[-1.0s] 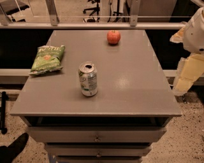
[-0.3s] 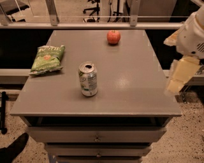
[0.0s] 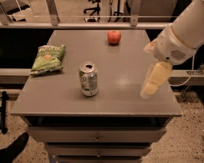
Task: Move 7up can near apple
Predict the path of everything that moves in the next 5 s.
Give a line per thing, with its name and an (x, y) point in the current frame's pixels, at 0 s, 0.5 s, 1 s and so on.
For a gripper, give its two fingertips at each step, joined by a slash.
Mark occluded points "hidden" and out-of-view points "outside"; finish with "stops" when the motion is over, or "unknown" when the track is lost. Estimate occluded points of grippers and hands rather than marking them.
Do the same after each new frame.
7up can: (88, 79) (88, 79) (88, 79) (88, 79) (88, 79) (90, 77) (101, 67) (105, 62) (112, 56) (124, 47) (134, 35)
robot gripper: (144, 96)/(145, 49) (120, 96)/(124, 55) (103, 97)/(111, 58) (91, 98)/(100, 61) (82, 95)/(92, 65) (82, 84)/(91, 66) (93, 71)/(102, 57) (96, 66)/(105, 52) (103, 60)/(112, 46) (115, 50)/(124, 38) (126, 37)/(134, 27)

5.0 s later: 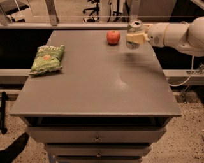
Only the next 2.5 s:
7up can: (134, 35) (131, 34) (129, 34) (127, 34) stops
robot gripper: (126, 37)/(134, 27) (124, 35)/(131, 27) (122, 34)/(129, 26) (120, 34)/(127, 26) (119, 37)/(127, 25) (123, 41)/(133, 26)

